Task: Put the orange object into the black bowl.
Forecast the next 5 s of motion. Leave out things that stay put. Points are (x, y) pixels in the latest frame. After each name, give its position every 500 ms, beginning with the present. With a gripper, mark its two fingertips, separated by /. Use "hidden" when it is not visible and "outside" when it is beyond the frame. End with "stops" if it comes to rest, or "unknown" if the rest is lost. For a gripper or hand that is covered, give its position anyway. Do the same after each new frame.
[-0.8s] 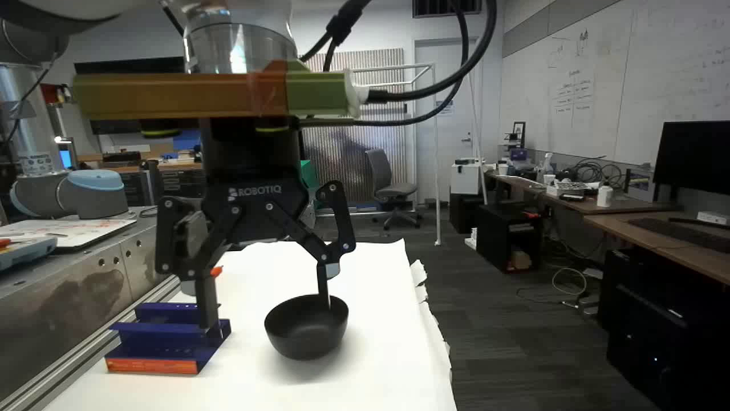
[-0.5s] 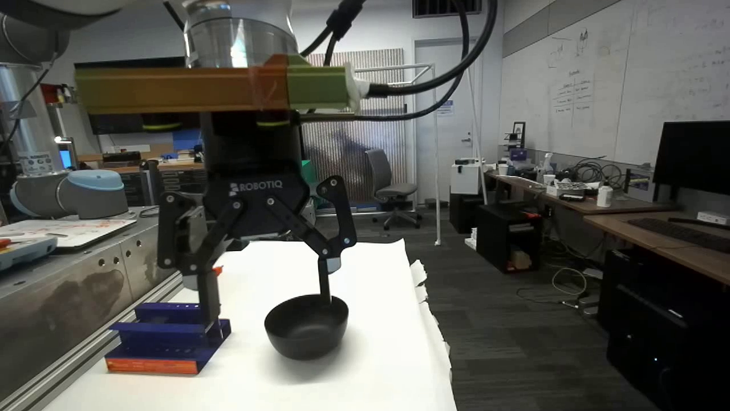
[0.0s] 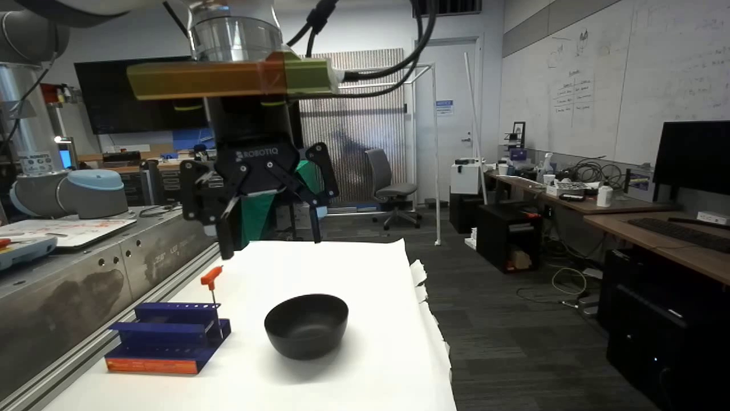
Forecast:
orange T-handle hex key: (213, 293) (213, 293) (213, 293) (213, 293) (213, 294) (213, 295) (228, 272) (247, 242) (278, 269) (309, 300) (300, 307)
gripper: (318, 247)/(234, 262) (269, 213)/(209, 228) (238, 240)/(186, 253) (230, 251)/(183, 261) (231, 268)/(190, 276) (219, 279)/(203, 282) (218, 260)/(208, 261) (241, 220)/(231, 222) (297, 250)/(288, 254) (308, 286)/(300, 289) (309, 286)/(292, 293)

